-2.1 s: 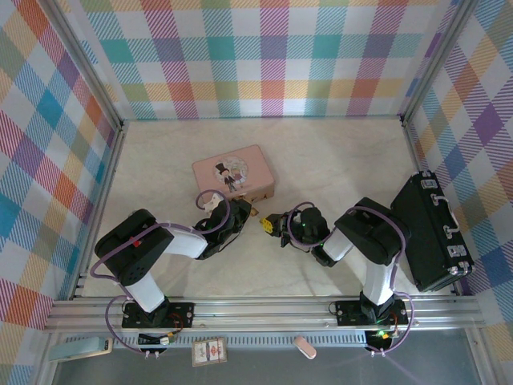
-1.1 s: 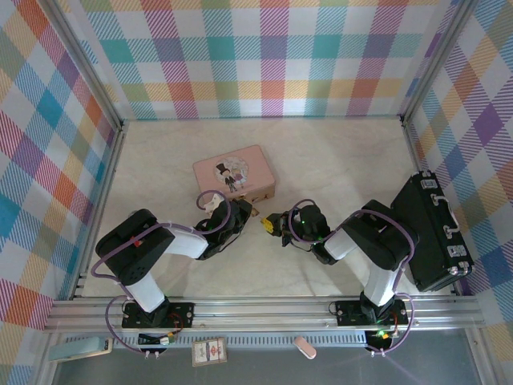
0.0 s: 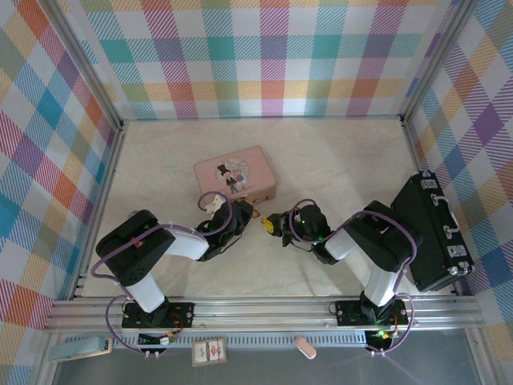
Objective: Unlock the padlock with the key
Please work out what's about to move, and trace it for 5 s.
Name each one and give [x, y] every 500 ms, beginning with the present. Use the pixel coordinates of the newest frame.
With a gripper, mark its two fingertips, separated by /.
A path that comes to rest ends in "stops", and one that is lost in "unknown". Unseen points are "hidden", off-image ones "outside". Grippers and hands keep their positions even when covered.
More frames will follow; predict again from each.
robot's right gripper: [264, 220]/[264, 220] [264, 220]/[264, 221] [262, 219]/[262, 219] [263, 216]/[263, 222] [272, 218]/[275, 229] [268, 219]/[276, 222] [263, 225]/[270, 218] [258, 235]/[263, 227] [256, 224]/[259, 220] [257, 222]/[257, 221] [255, 224]/[255, 223]

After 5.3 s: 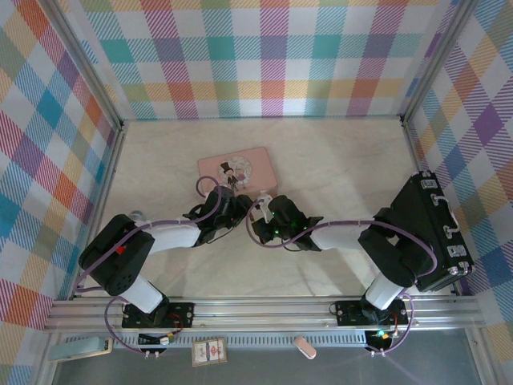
robot's left gripper: [246, 210]/[252, 203] [239, 212]/[247, 204] [234, 212]/[243, 205] [218, 203]/[230, 196] [191, 192]/[205, 184] [201, 194]/[212, 187] [205, 199]/[216, 193] [209, 205]/[221, 199] stops
robot's right gripper: [254, 224]/[255, 224] [255, 224]/[255, 224] [258, 227]/[258, 227] [258, 227]/[264, 227] [255, 204]/[261, 204] [251, 206]/[258, 207] [251, 194]/[259, 195] [258, 200]/[267, 202] [253, 204]/[260, 206] [250, 207]/[255, 208] [249, 208]/[253, 210]

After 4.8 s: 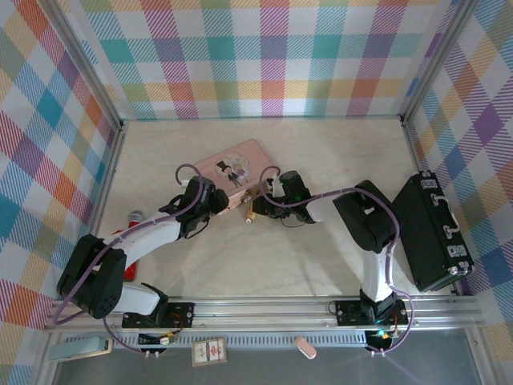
brass padlock: [250, 210] [249, 209] [248, 209] [247, 205] [244, 203] [243, 201] [243, 198] [245, 195] [248, 191] [252, 187] [263, 194]
small metal key: [248, 220] [246, 219] [245, 219] [243, 215] [239, 210] [238, 206] [238, 203] [240, 199] [243, 195] [246, 191] [257, 199]
robot's left gripper: [211, 205]/[223, 198] [211, 205]/[223, 198] [211, 205]/[223, 199] [212, 209]/[224, 203] [210, 215]/[221, 209] [210, 215]/[222, 209] [210, 215]/[222, 209] [209, 216]/[221, 210] [209, 216]/[220, 210] [208, 215]/[220, 208] [206, 211]/[219, 205]
robot's right gripper: [250, 209]/[255, 210] [249, 206]/[253, 207] [249, 202]/[252, 203] [245, 201]/[247, 202] [245, 198]/[248, 200] [246, 193]/[247, 194] [247, 191]/[247, 191] [251, 187]/[251, 188] [254, 185]/[254, 185] [259, 181]/[260, 182] [267, 187]/[267, 187]

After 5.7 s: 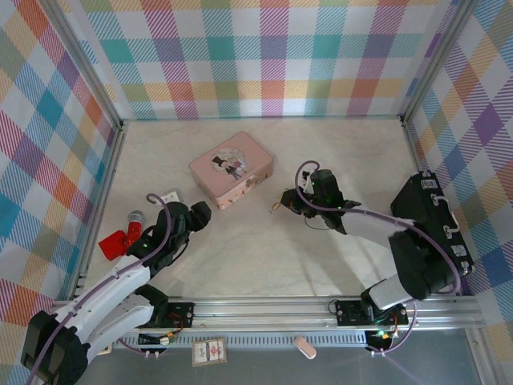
brass padlock: [278, 203] [300, 230] [310, 247] [305, 246] [303, 245] stops
small metal key: [272, 211] [298, 240] [310, 257] [305, 257] stops
robot's left gripper: [187, 213]/[203, 205] [184, 222]/[200, 214] [185, 224]/[202, 217] [182, 222]/[199, 215] [180, 224]/[197, 217] [176, 220]/[194, 212] [149, 200]/[170, 190] [134, 195]/[163, 177] [145, 200]/[174, 194] [161, 190]/[190, 190] [161, 191]/[188, 189]
robot's right gripper: [281, 199]/[281, 199] [304, 229]/[305, 229] [312, 243]/[313, 243] [302, 242]/[303, 242] [300, 240]/[302, 240] [299, 232]/[309, 232] [316, 184]/[342, 183] [310, 182]/[341, 177] [316, 196]/[346, 191] [320, 193]/[349, 189] [330, 185]/[359, 184]

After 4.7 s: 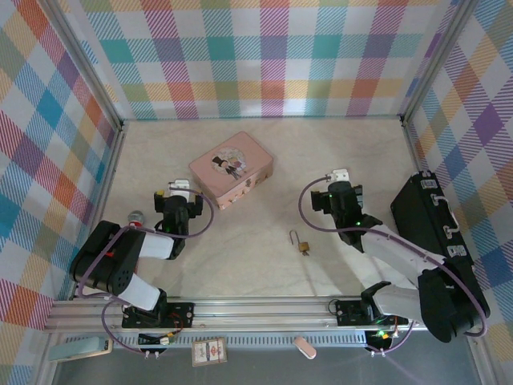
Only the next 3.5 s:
robot's right gripper: [320, 191]/[349, 187] [339, 187]/[368, 187] [341, 189]/[368, 190] [341, 184]/[367, 185] stops

